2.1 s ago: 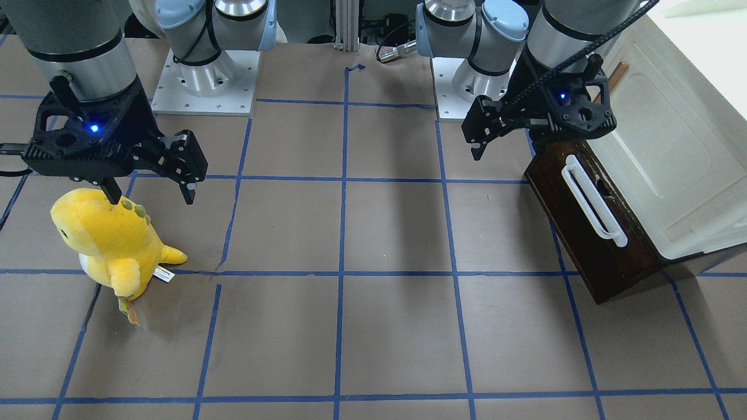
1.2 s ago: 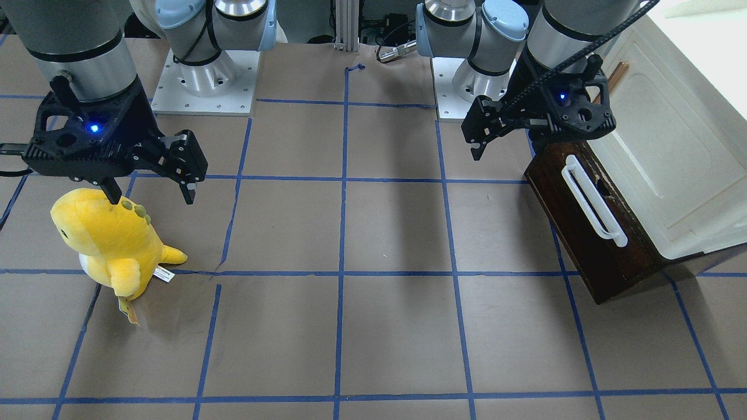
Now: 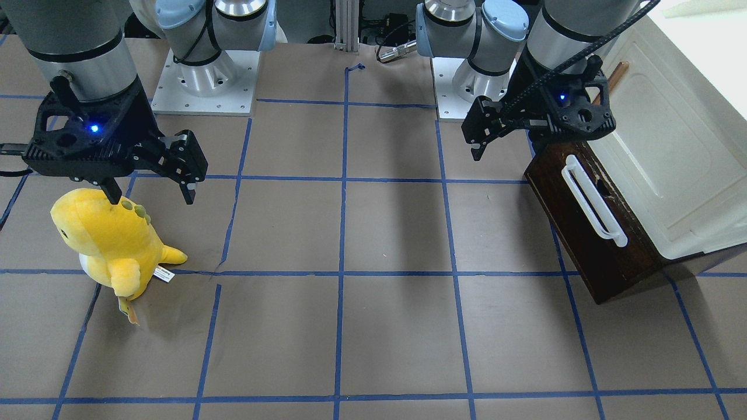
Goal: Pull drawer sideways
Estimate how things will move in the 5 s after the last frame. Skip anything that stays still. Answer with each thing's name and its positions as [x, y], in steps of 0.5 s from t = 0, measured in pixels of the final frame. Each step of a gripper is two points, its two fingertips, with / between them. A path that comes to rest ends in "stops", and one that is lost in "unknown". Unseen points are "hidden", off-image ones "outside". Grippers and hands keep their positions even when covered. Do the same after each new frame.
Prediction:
robot's left gripper: [532, 152]/[477, 158] [532, 152]/[477, 158] [532, 152]/[477, 158] [532, 152]/[477, 158] [532, 152]/[477, 158] [532, 152]/[477, 158] [532, 152]/[477, 158] [532, 153]/[477, 159] [523, 166]/[469, 177] [519, 183]/[466, 198] [537, 193]/[493, 207]

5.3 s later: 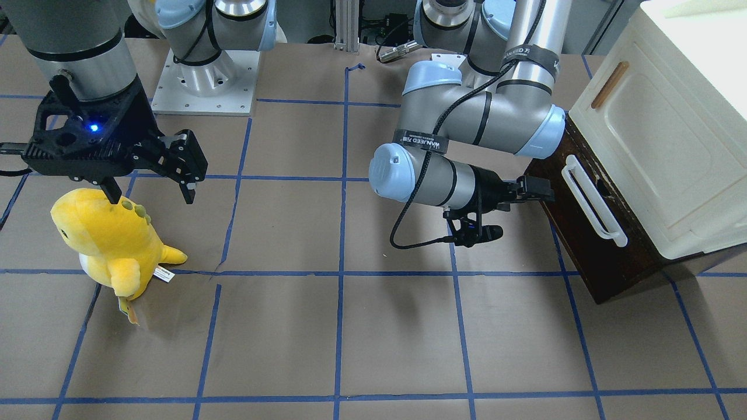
robot's left gripper: [550, 196]/[510, 206] [587, 191]/[548, 198] [598, 198]/[561, 209] [601, 200]/[569, 211] [602, 199]/[577, 207] [605, 198]/[584, 204] [602, 199]/[588, 204] [598, 200]/[589, 204] [596, 201]/[587, 204] [591, 203]/[582, 206] [585, 204]/[577, 207]

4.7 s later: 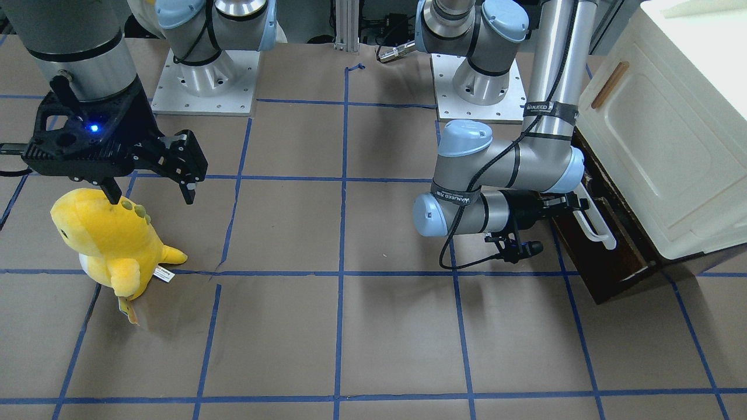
dark wooden drawer with white handle: [617, 201] [611, 202] [605, 203] [598, 205] [591, 206] [586, 207] stops
robot's left gripper: [588, 203]/[579, 206] [582, 205]/[574, 208] [575, 207]/[567, 209] [566, 208]/[558, 211] [558, 209]/[551, 212] [551, 210]/[544, 212] [555, 207]/[537, 213] [555, 194]/[521, 206] [531, 173]/[483, 187] [506, 141]/[452, 152] [526, 142]/[469, 143]

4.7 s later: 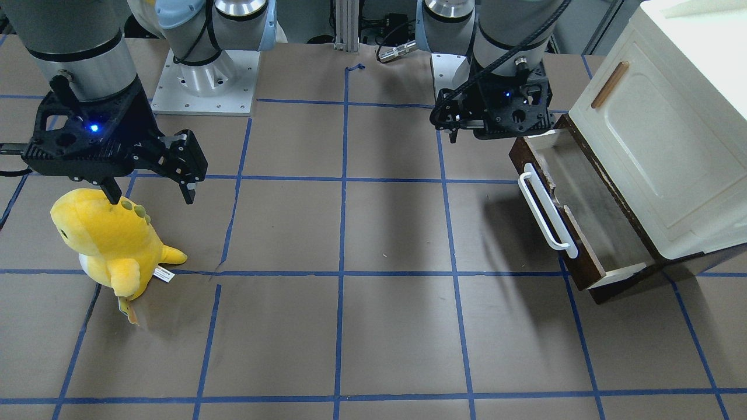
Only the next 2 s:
robot's left gripper: [511, 134]/[456, 140] [532, 152]/[475, 152] [534, 165]/[477, 165] stops

